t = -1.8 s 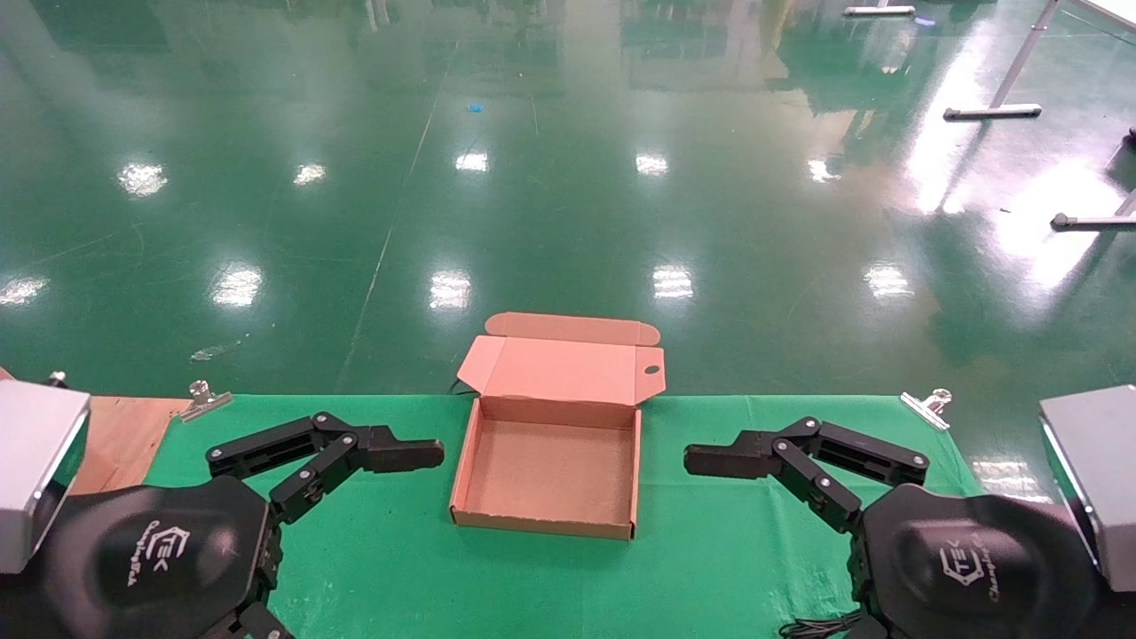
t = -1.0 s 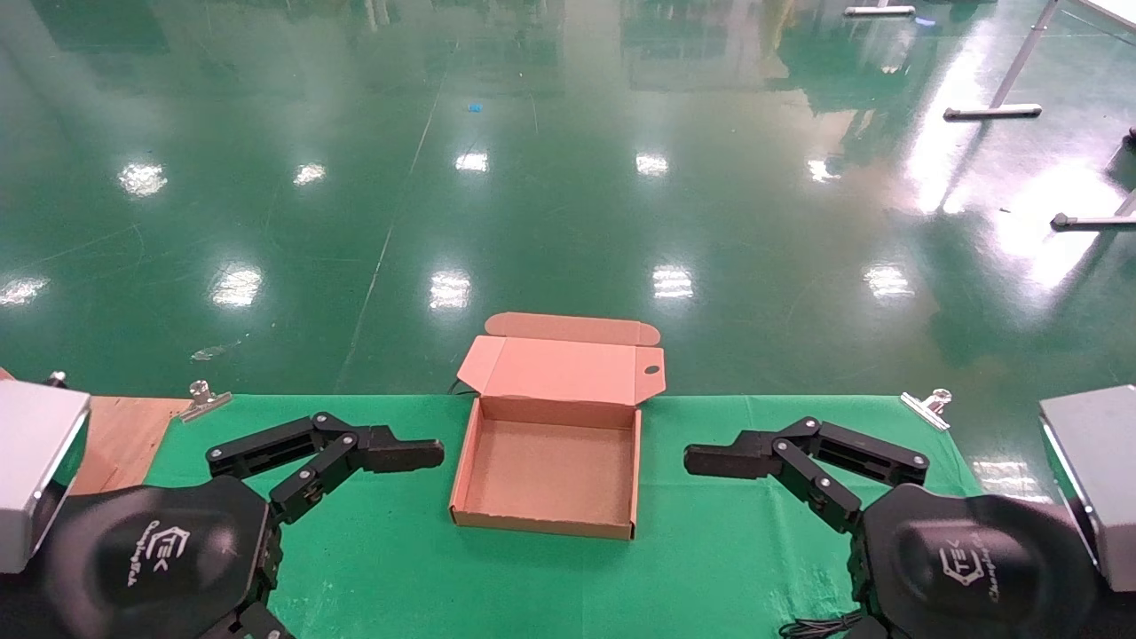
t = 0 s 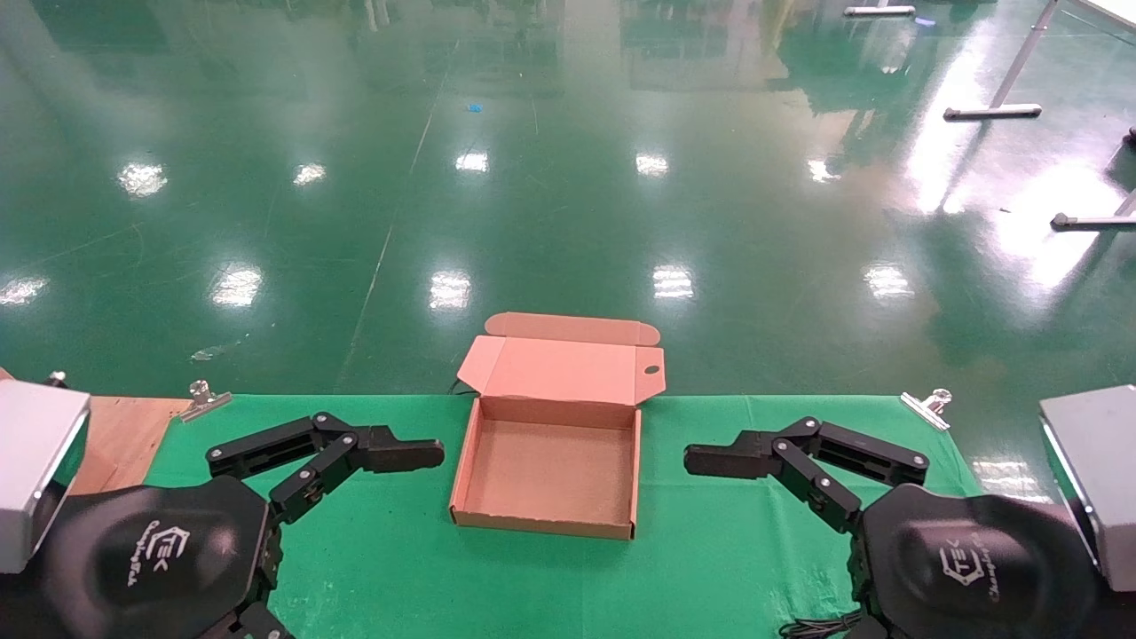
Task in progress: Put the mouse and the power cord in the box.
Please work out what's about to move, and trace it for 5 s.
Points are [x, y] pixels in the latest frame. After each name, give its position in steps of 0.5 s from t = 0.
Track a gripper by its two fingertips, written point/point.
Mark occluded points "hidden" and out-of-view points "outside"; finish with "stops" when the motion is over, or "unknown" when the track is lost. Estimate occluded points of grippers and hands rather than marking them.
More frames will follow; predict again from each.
robot's left gripper: [420, 637]/[424, 474] [420, 637]/[424, 474] [420, 637]/[424, 474] [420, 637]/[424, 474] [420, 637]/[424, 474] [420, 637]/[424, 474] [420, 637]/[424, 474] [420, 637]/[424, 474] [420, 637]/[424, 474] outside/[441, 508] outside/[400, 621]
robot's right gripper: outside/[697, 507] outside/[697, 507] outside/[697, 507] outside/[697, 507] outside/[697, 507] outside/[697, 507] outside/[697, 507] outside/[697, 507] outside/[697, 507] outside/[695, 549] outside

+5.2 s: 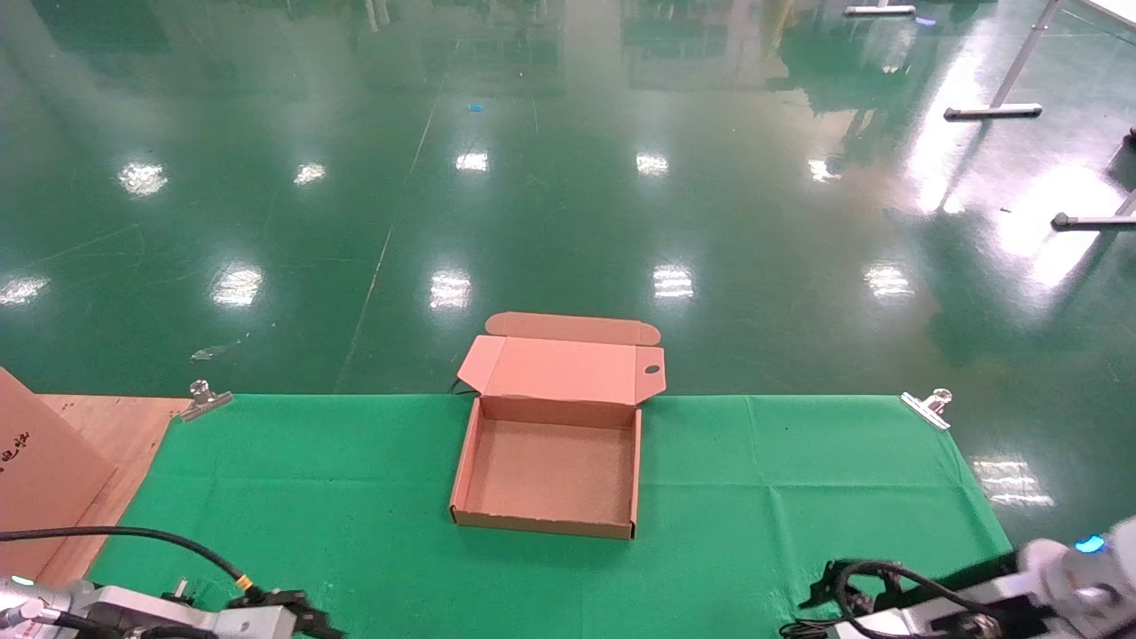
black wired mouse: [973, 632] [973, 632] [973, 632] [973, 632] [973, 632] [973, 632] [892, 564] [703, 398] [644, 346] [651, 341] [650, 385]
black bundled power cord: hidden hidden hidden hidden hidden hidden hidden [309, 366] [437, 247] [520, 302] [538, 437]
robot's left gripper: outside outside/[253, 628] outside/[244, 618] outside/[240, 619] outside/[235, 636] outside [240, 612]/[248, 589] [315, 394]/[321, 374] [426, 281]/[431, 260] [529, 318]/[532, 300] [551, 424]/[553, 409]
robot's right gripper: outside/[798, 635] outside/[822, 597] outside/[816, 590] outside/[813, 589] outside/[818, 611] outside/[823, 631] [816, 584]/[813, 577] [734, 379]/[732, 373] [623, 286]/[621, 279] [616, 298]/[615, 292] [634, 334]/[633, 328]

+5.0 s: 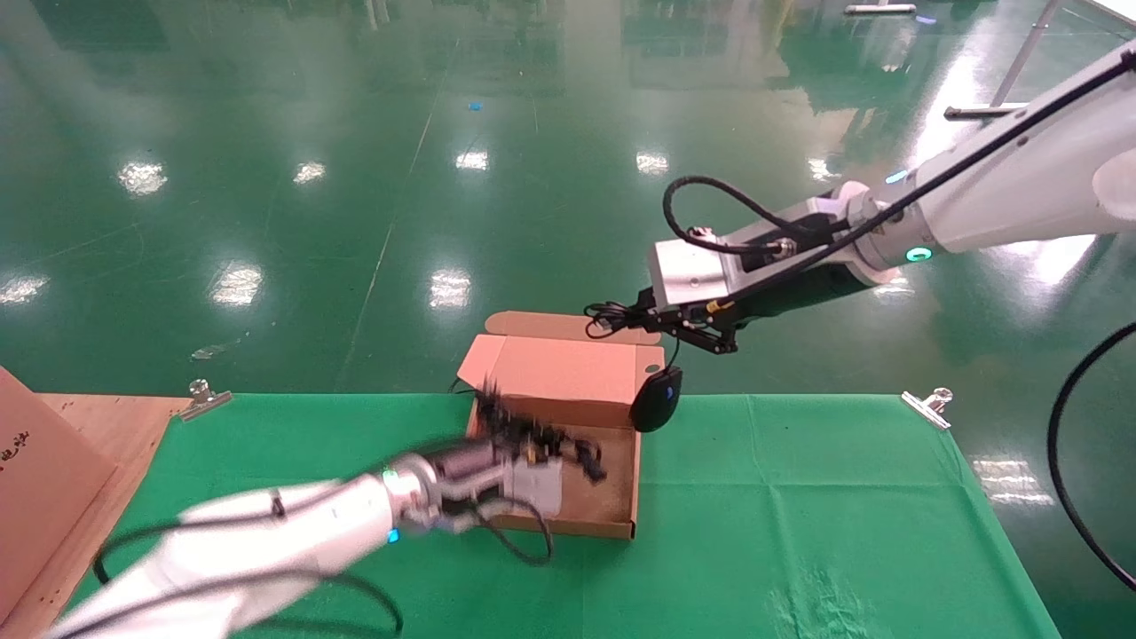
black wired mouse: [650, 385] [662, 405] [643, 406] [585, 433] [547, 457] [539, 475] [538, 484] [540, 487] [543, 489] [546, 496] [548, 499]
black bundled power cord: [538, 437] [545, 449] [559, 461] stops
robot's left gripper: [551, 424]/[553, 409] [551, 457]/[554, 441] [549, 457]/[551, 431] [444, 410]/[433, 355] [297, 414]/[269, 343] [277, 422]/[246, 350] [276, 422]/[246, 351] [277, 422]/[247, 351] [280, 422]/[249, 350] [319, 424]/[288, 349] [370, 441]/[340, 356]
robot's right gripper: [634, 334]/[633, 328] [639, 354]/[637, 348] [623, 358]/[621, 352] [570, 374]/[568, 368] [500, 400]/[499, 394] [530, 431]/[529, 426] [541, 439]/[539, 429] [540, 446]/[536, 418] [545, 459]/[537, 404] [535, 505]/[536, 434] [525, 543]/[543, 462]

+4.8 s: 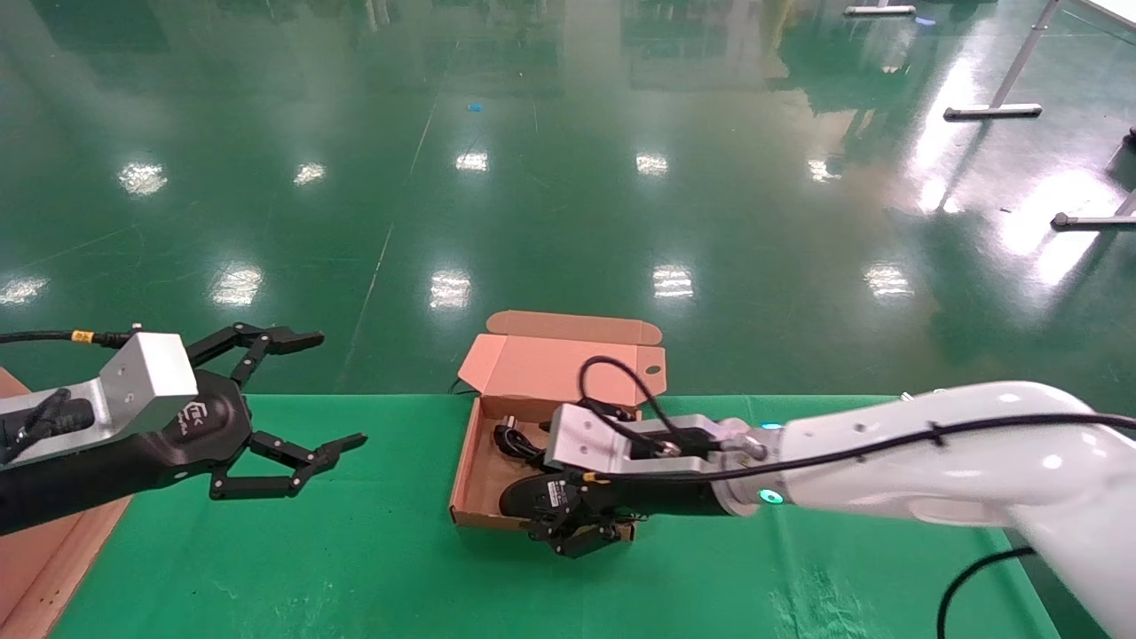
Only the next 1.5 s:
robot's left gripper: [351, 432]/[320, 351] [394, 463]/[367, 368] [419, 535]/[405, 413] [420, 635]/[424, 473]
robot's right gripper: [526, 533]/[538, 456] [536, 550]/[559, 464] [595, 576]/[616, 466] outside/[693, 505]

